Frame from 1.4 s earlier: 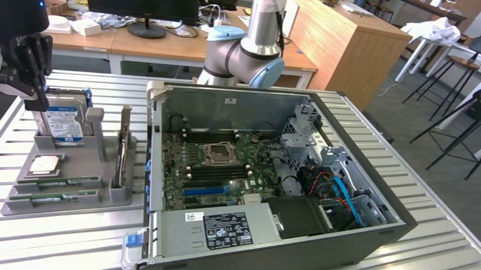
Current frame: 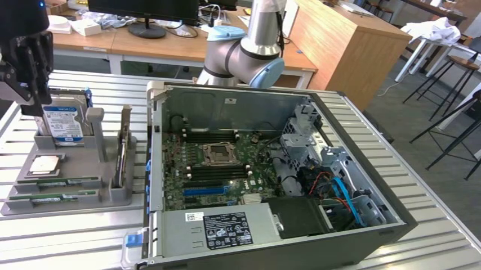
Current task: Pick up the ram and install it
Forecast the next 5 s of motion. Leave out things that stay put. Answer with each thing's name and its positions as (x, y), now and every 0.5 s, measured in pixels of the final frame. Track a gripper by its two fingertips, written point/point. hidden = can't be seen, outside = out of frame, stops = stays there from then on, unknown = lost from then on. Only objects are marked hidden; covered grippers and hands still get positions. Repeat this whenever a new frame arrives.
gripper: (43, 104)/(36, 115) (44, 106)/(36, 116) (44, 108)/(37, 118) (45, 110)/(38, 121) (46, 112)/(39, 123) (46, 114)/(39, 124) (47, 116)/(40, 127) (48, 118)/(41, 129) (49, 120)/(42, 131) (49, 122)/(43, 133) (50, 124)/(43, 135)

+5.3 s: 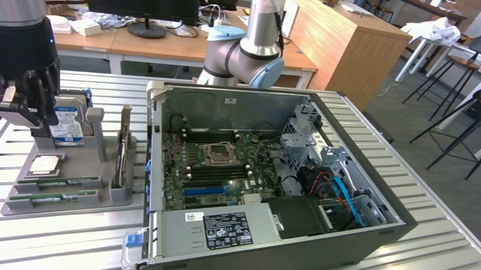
gripper: (50, 125)/(44, 136) (51, 128)/(45, 139) (52, 131)/(46, 142) (53, 134)/(47, 145) (54, 136)/(48, 147) (54, 138)/(48, 149) (55, 140)/(49, 151) (56, 142)/(50, 153) (57, 145)/(51, 156) (58, 148)/(52, 159) (60, 155)/(55, 166)

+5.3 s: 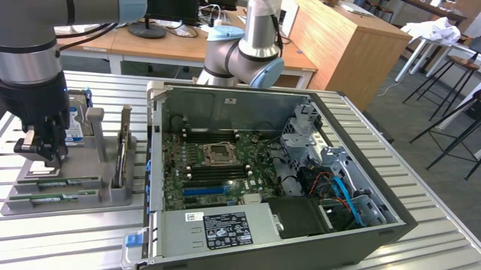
gripper: (60, 156)/(55, 167) (60, 156)/(55, 167) (60, 156)/(55, 167) (60, 156)/(55, 167) (61, 158)/(56, 169) (62, 161)/(57, 172) (62, 161)/(57, 172) (62, 162)/(56, 174) (61, 165)/(55, 176) (60, 167)/(54, 179) (59, 169)/(54, 181)

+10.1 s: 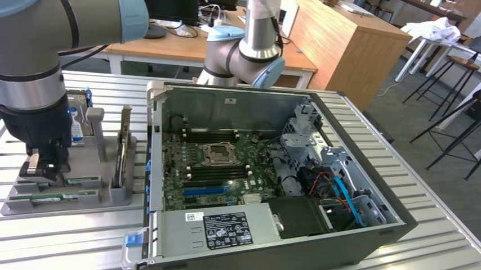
gripper: (63, 174)/(58, 186) (63, 176)/(59, 188) (64, 178)/(60, 190) (65, 180)/(60, 191) (65, 181)/(61, 193) (66, 182)/(61, 194) (66, 184)/(62, 196) (67, 185)/(62, 197) stops

